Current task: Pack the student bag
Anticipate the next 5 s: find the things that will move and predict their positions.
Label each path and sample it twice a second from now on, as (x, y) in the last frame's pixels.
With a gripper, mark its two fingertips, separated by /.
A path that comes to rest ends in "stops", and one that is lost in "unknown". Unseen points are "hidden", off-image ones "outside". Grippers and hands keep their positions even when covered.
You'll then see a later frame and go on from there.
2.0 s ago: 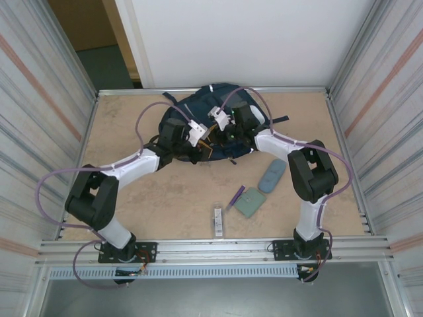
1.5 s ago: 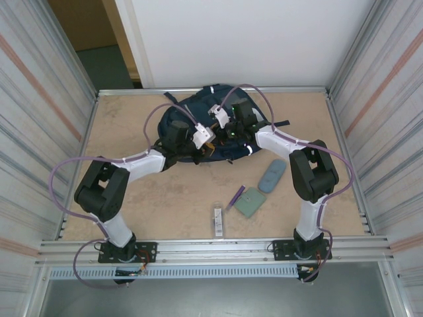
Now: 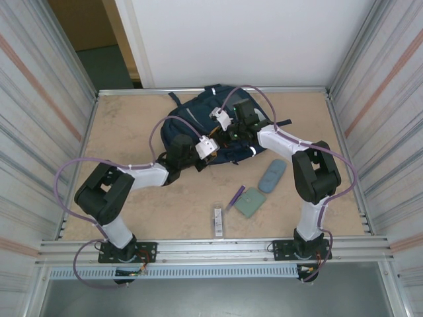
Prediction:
navy blue backpack: (215, 125) (215, 126) (216, 127) (216, 127) (215, 127) (215, 127) (216, 128) (218, 129) (223, 133) stops
robot's left gripper: (212, 147)/(214, 150) (213, 147)/(213, 147) (209, 149)/(212, 153) (211, 147)/(213, 151) (213, 146)/(214, 148) (214, 147)/(214, 147) (206, 146)/(207, 146) (185, 142)/(186, 142) (170, 142)/(170, 142) (192, 152)/(198, 157) (199, 160)/(207, 165)
robot's right gripper: (209, 136)/(210, 135) (209, 135)/(210, 135) (209, 136)/(209, 136) (208, 136)/(209, 135) (207, 135)/(208, 135) (207, 135)/(207, 134) (211, 135)/(212, 134) (213, 138)/(214, 137) (224, 145)/(224, 143) stops

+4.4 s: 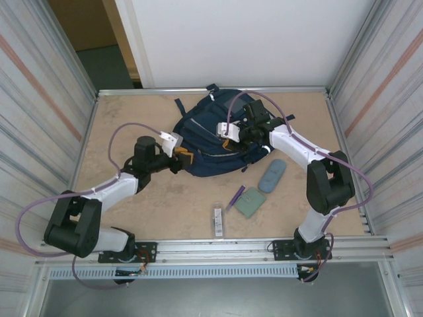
navy blue backpack: (223, 133) (222, 134) (222, 137) (221, 139) (221, 139) (221, 139) (224, 140) (228, 141) (232, 142) (235, 139) (236, 138)
robot's left gripper: (187, 150)/(193, 154) (198, 160)/(206, 165) (201, 161)/(201, 161) (189, 158)/(195, 162) (200, 157)/(206, 159) (199, 157)/(203, 158) (188, 153)/(189, 154) (188, 154)/(189, 154) (204, 159)/(205, 159) (187, 150)/(187, 150) (206, 153)/(210, 156)
robot's right gripper: (224, 144)/(224, 142) (224, 145)/(224, 143) (222, 146)/(222, 145) (223, 147)/(223, 145) (223, 147)/(223, 146) (223, 147)/(223, 146) (223, 147)/(223, 146) (220, 150)/(222, 139) (211, 158)/(215, 145) (226, 151)/(226, 151) (228, 154)/(229, 142)

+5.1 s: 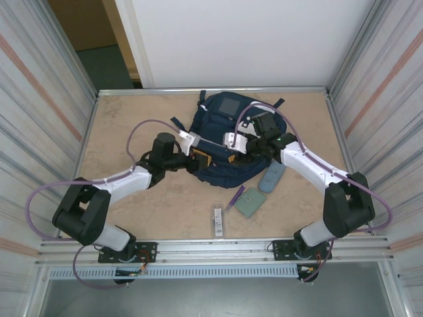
light blue glasses case: (272, 176) (272, 176) (272, 176) (272, 176) (272, 176) (272, 176) (272, 176) (272, 176) (276, 177) (282, 178) (286, 179)
purple pen: (235, 197) (235, 197) (235, 197) (235, 197) (235, 197) (235, 197) (236, 197) (236, 197) (239, 197) (245, 195) (247, 196)
robot's left gripper: (207, 155)/(211, 158) (213, 160)/(218, 163) (213, 157)/(220, 159) (211, 156)/(218, 157) (215, 159)/(215, 159) (213, 157)/(213, 157) (218, 161)/(218, 161) (218, 161)/(218, 161) (199, 155)/(199, 155) (209, 157)/(209, 157) (217, 161)/(217, 161)
robot's right gripper: (230, 157)/(231, 146) (235, 158)/(236, 154) (236, 144)/(236, 143) (235, 142)/(235, 141) (236, 142)/(236, 142) (234, 146)/(235, 142) (227, 160)/(230, 146) (228, 163)/(228, 158) (232, 157)/(232, 156) (223, 166)/(226, 152) (222, 160)/(224, 153)

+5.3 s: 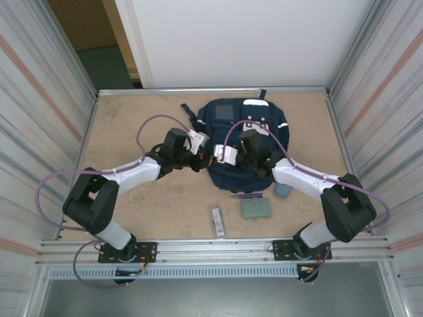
navy blue backpack: (242, 143) (236, 144) (232, 144) (230, 144) (231, 143) (230, 140) (228, 137) (227, 134) (226, 133) (225, 133) (223, 133)
robot's left gripper: (211, 158)/(211, 158) (194, 142)/(194, 142) (179, 138)/(184, 137) (191, 141)/(198, 140) (208, 155)/(215, 152) (207, 150)/(214, 146) (203, 131)/(210, 128) (203, 128)/(209, 124) (202, 122)/(209, 118) (195, 125)/(203, 121) (182, 146)/(191, 143)
robot's right gripper: (223, 157)/(223, 156) (222, 160)/(222, 158) (220, 167)/(221, 157) (253, 144)/(276, 135) (259, 156)/(272, 162) (255, 153)/(258, 154) (252, 136)/(255, 138) (250, 130)/(255, 134) (250, 121)/(254, 124) (242, 131)/(249, 135) (276, 152)/(292, 162)

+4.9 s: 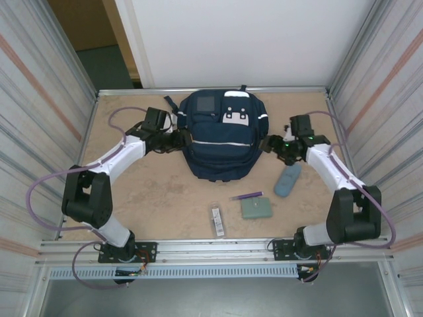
navy blue backpack: (223, 133) (223, 133) (226, 131) (226, 132) (229, 132) (228, 133) (224, 135) (220, 137) (215, 136) stops
light blue glasses case: (288, 180) (288, 180) (284, 179) (276, 175) (254, 166) (242, 166) (241, 167) (240, 160) (240, 152) (240, 148) (237, 151)
robot's left gripper: (181, 144)/(191, 141) (189, 149)/(199, 145) (200, 140)/(202, 139) (204, 127)/(204, 127) (209, 120)/(209, 120) (209, 121)/(210, 121) (207, 123)/(207, 122) (204, 124)/(204, 123) (200, 136)/(213, 136) (213, 138)/(225, 158) (216, 132)/(218, 135)
robot's right gripper: (264, 148)/(278, 156) (279, 167)/(300, 178) (275, 175)/(290, 182) (270, 170)/(283, 176) (247, 159)/(258, 167) (241, 155)/(248, 167) (236, 166)/(242, 177) (233, 162)/(239, 174) (241, 142)/(246, 154) (237, 139)/(242, 151) (236, 140)/(241, 151)

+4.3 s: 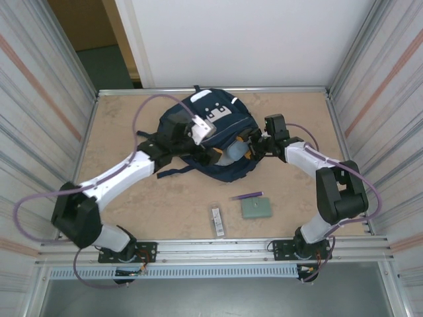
navy blue backpack: (211, 133) (212, 134) (213, 134) (219, 137) (218, 135) (218, 138) (219, 138) (219, 137) (216, 133) (214, 131) (213, 130)
light blue glasses case: (241, 147) (239, 150) (236, 152) (226, 139) hidden hidden hidden hidden hidden hidden hidden
robot's left gripper: (205, 134)/(220, 151) (214, 133)/(219, 141) (218, 121)/(219, 124) (225, 115)/(227, 118) (219, 115)/(221, 117) (223, 115)/(225, 117) (223, 114)/(225, 116) (216, 108)/(218, 110) (213, 106)/(215, 108) (208, 107)/(211, 108) (201, 105)/(203, 106)
robot's right gripper: (238, 138)/(243, 150) (236, 138)/(241, 150) (235, 144)/(241, 154) (221, 127)/(227, 138) (217, 119)/(223, 133) (218, 130)/(220, 134) (210, 122)/(211, 126) (214, 121)/(216, 129) (222, 135)/(229, 143) (221, 180)/(235, 177) (210, 223)/(227, 213)

